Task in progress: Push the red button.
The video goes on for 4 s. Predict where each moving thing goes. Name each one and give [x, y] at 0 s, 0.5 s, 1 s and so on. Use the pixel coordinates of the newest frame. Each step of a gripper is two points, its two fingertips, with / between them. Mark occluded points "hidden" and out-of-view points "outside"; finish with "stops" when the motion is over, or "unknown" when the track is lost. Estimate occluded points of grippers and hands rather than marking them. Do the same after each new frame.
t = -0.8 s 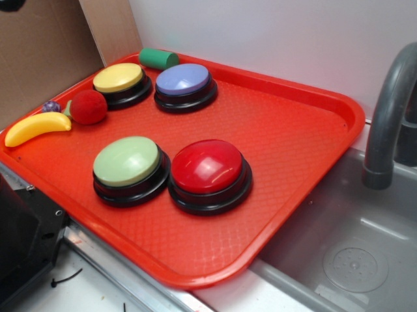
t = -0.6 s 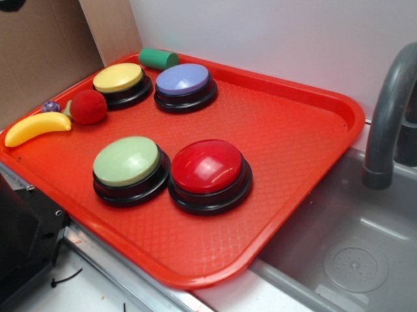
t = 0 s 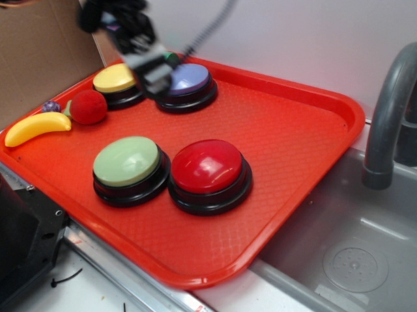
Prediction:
red button with black base: [210, 177] [207, 178] [195, 185] [184, 190] stops
green button with black base: [131, 172] [130, 171] [122, 171] [117, 170] stops
robot's right gripper: [140, 56]/[163, 89] [214, 118]/[216, 162] [219, 149]/[222, 188] [224, 163]/[223, 203] [202, 119]/[202, 155] [183, 102]/[184, 138] [162, 81]/[165, 117] [150, 70]/[157, 108] [125, 48]/[133, 84]

